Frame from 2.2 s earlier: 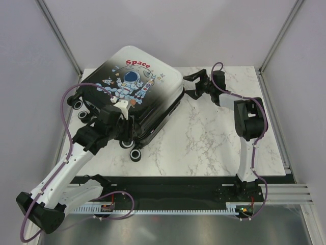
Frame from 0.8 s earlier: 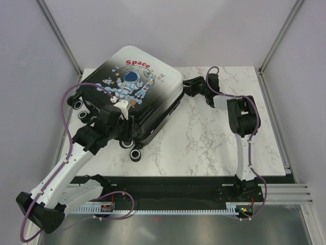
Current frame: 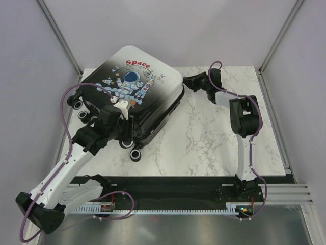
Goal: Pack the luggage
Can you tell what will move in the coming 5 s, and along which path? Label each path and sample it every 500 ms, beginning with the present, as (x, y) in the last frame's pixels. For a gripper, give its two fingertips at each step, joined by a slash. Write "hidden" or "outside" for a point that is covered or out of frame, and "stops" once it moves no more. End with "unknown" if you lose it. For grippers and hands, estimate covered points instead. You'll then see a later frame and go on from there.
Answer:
black and white space-print suitcase: (130, 97) (133, 99) (135, 101) (140, 104) (146, 106) (147, 107) stops
robot's left gripper: (126, 132)/(135, 133) (123, 133)/(133, 135) (123, 136)/(133, 138) (126, 141)/(134, 143) (127, 144)/(136, 146) stops
robot's right gripper: (182, 79)/(183, 81) (185, 82)/(185, 84) (189, 89)/(190, 90) (197, 99)/(198, 100) (204, 107)/(206, 108) (202, 104)/(205, 108) (202, 104)/(205, 111) (205, 105)/(206, 108) (204, 103)/(205, 103) (203, 102)/(204, 102) (205, 105)/(206, 105)

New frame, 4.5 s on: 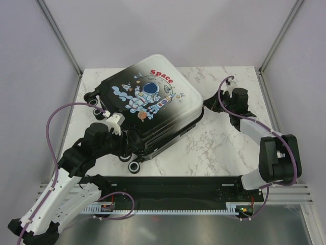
black and white space-print suitcase: (147, 107) (148, 107) (153, 109) (155, 111) (158, 113) (159, 114) (159, 114) (160, 112) (160, 110) stops
robot's left gripper: (128, 144)/(137, 146) (129, 144)/(137, 146) (130, 145)/(139, 148) (130, 146)/(138, 149) (130, 148)/(138, 151) (129, 150)/(137, 152) (128, 150)/(137, 152) (131, 149)/(139, 150) (132, 146)/(141, 147) (131, 146)/(140, 146) (131, 142)/(140, 142)
robot's right gripper: (203, 102)/(204, 102) (205, 105)/(206, 105) (210, 111)/(211, 111) (213, 119)/(214, 119) (215, 128)/(216, 128) (216, 131)/(217, 131) (215, 133)/(216, 133) (196, 150)/(196, 150) (189, 145)/(189, 145) (210, 126)/(227, 127) (217, 125)/(229, 134)

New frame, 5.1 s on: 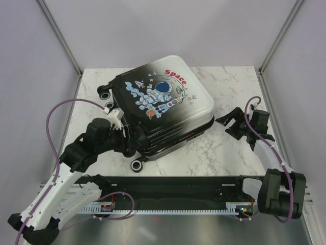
robot's right gripper: (217, 120)/(226, 130) (221, 107)/(224, 120) (216, 115)/(218, 130) (213, 113)/(213, 126) (212, 112)/(212, 114) (217, 119)/(217, 119) (219, 125)/(219, 126) (218, 129)/(218, 129) (215, 132)/(215, 132) (201, 136)/(201, 136) (189, 139)/(189, 139)

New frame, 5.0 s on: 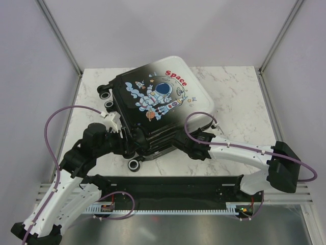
black and white space-print suitcase: (159, 108) (158, 108) (160, 108) (169, 103) (173, 99) stops
robot's left gripper: (132, 143)/(140, 143) (131, 144)/(139, 144) (137, 145)/(144, 145) (152, 142)/(160, 141) (165, 137)/(174, 138) (165, 137)/(174, 138) (165, 137)/(173, 138) (164, 137)/(172, 138) (166, 138)/(174, 140) stops
robot's right gripper: (188, 139)/(188, 139) (186, 140)/(186, 140) (190, 141)/(190, 141) (199, 133)/(199, 133) (205, 126)/(205, 126) (194, 134)/(194, 134) (190, 138)/(190, 138) (183, 146)/(183, 146) (188, 148)/(188, 148) (181, 151)/(181, 151) (175, 151)/(175, 151)

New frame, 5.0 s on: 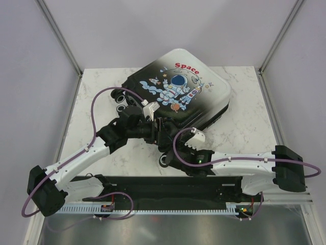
robot's left gripper: (167, 140)/(174, 141) (162, 137)/(169, 139) (168, 137)/(175, 139) (168, 136)/(175, 137) (167, 136)/(176, 137) (167, 135)/(176, 136) (168, 134)/(176, 134) (170, 134)/(178, 134) (171, 134)/(180, 134) (171, 133)/(179, 133) (170, 133)/(178, 131)
robot's right gripper: (174, 151)/(175, 152) (168, 152)/(168, 152) (178, 151)/(189, 154) (184, 144)/(201, 145) (180, 146)/(193, 142) (178, 146)/(183, 143) (183, 144)/(183, 144) (183, 145)/(183, 145) (178, 149)/(178, 149) (170, 146)/(170, 146) (165, 145)/(165, 145)

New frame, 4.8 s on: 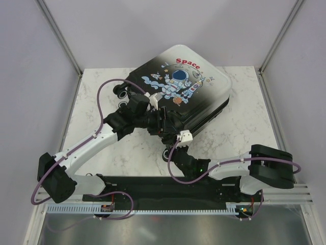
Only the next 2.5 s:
robot's left gripper: (170, 133)/(178, 131) (168, 133)/(176, 131) (168, 130)/(176, 127) (167, 129)/(175, 126) (142, 118)/(155, 114) (115, 135)/(130, 129)
robot's right gripper: (167, 144)/(167, 144) (160, 142)/(160, 142) (141, 150)/(149, 147) (163, 161)/(173, 156) (184, 154)/(198, 150) (197, 129)/(216, 131)

